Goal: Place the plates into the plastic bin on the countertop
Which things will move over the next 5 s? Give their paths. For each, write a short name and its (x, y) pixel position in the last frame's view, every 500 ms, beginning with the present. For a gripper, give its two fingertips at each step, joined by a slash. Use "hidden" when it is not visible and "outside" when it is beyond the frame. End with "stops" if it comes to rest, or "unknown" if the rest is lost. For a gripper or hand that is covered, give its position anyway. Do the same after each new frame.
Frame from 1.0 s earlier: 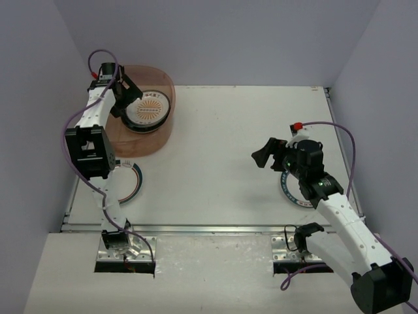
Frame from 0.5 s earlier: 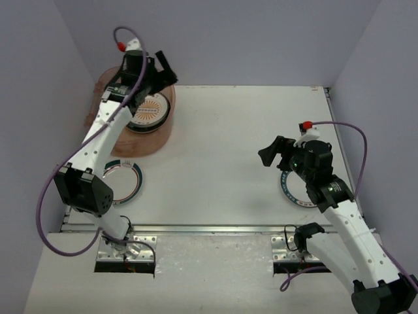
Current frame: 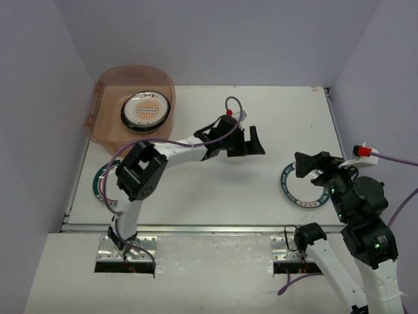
white plate with green lettered rim: (305, 184) (305, 184) (305, 184) (260, 152) (146, 63) (127, 99) (144, 106) (146, 107) stops
robot's left gripper: (247, 153)/(264, 152) (274, 170)/(286, 169) (288, 175)/(290, 175) (262, 151)/(262, 151) (102, 75)/(102, 75) (110, 109)/(110, 109) (126, 111)/(137, 96) (130, 120)/(145, 106) (117, 106)/(135, 91) (100, 133)/(122, 120) (85, 144)/(105, 127)
robot's right gripper: (298, 152)/(322, 157) (293, 160)/(317, 162) (289, 161)/(314, 162) (288, 160)/(312, 161) (274, 158)/(297, 157) (267, 160)/(289, 158) (263, 162)/(283, 159) (244, 168)/(259, 165) (212, 172)/(223, 172) (149, 183)/(159, 186) (139, 181)/(141, 182)

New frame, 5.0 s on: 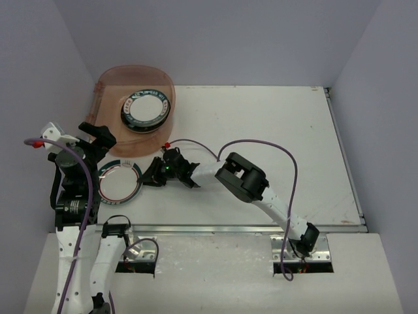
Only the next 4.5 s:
white plate with green and red rim: (118, 182) (148, 196) (214, 148) (215, 154) (216, 148) (138, 86) (144, 105) stops
robot's left gripper: (85, 144)/(105, 127) (86, 144)/(106, 128) (153, 138)/(168, 134) (192, 144)/(192, 144) (191, 137)/(191, 137) (121, 93)/(121, 93) (120, 105)/(130, 90) (124, 113)/(138, 98) (112, 82)/(134, 68) (107, 134)/(132, 125)
robot's right gripper: (139, 181)/(141, 182) (165, 193)/(165, 193) (233, 153)/(233, 153) (238, 155)/(238, 155) (241, 147)/(245, 152) (255, 148)/(265, 152) (255, 151)/(265, 154) (260, 148)/(274, 150) (266, 149)/(283, 150) (279, 150)/(302, 149)

